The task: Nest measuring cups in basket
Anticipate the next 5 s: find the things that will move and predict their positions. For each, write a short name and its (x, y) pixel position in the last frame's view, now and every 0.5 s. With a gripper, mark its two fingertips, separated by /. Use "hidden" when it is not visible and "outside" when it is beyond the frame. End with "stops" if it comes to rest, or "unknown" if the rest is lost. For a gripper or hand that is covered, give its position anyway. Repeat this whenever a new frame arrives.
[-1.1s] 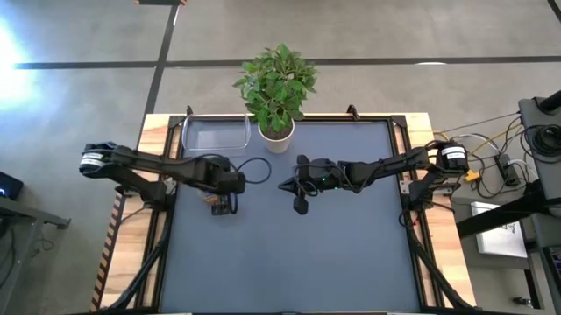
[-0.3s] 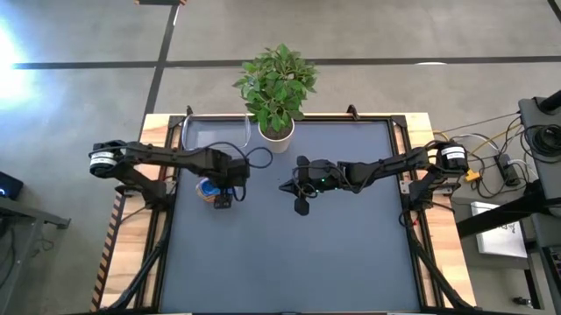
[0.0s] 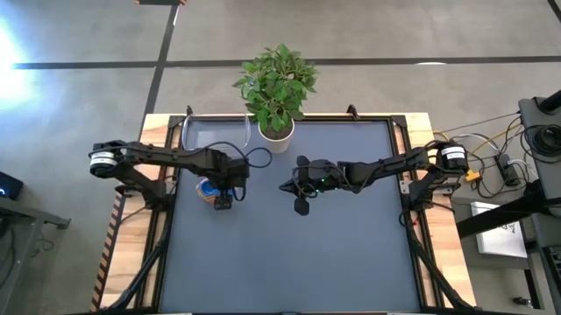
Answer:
stack of colorful measuring cups: (212, 191) (212, 191) (210, 192) (208, 180) (205, 168) (202, 155) (197, 138) (206, 136) (212, 137) (218, 138) (220, 138)
robot's left gripper: (228, 183)/(229, 199) (227, 185)/(228, 199) (227, 188)/(228, 195) (227, 182)/(227, 189) (222, 171)/(222, 178) (215, 145)/(216, 152) (210, 129)/(211, 136) (216, 130)/(217, 136) (226, 134)/(227, 140) (225, 125)/(227, 140) (214, 109)/(219, 119)

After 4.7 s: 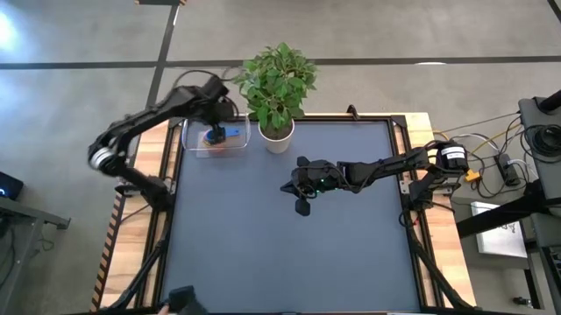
robot's left gripper: (220, 118)/(223, 133) (210, 117)/(211, 120) (204, 146)/(204, 146) (212, 151)/(212, 151) (217, 157)/(217, 157) stops
robot's right gripper: (280, 190)/(280, 190) (286, 187)/(286, 187) (327, 175)/(327, 175) (364, 165)/(364, 165) (357, 177)/(357, 176) (357, 196)/(357, 196) (353, 177)/(353, 177) stops

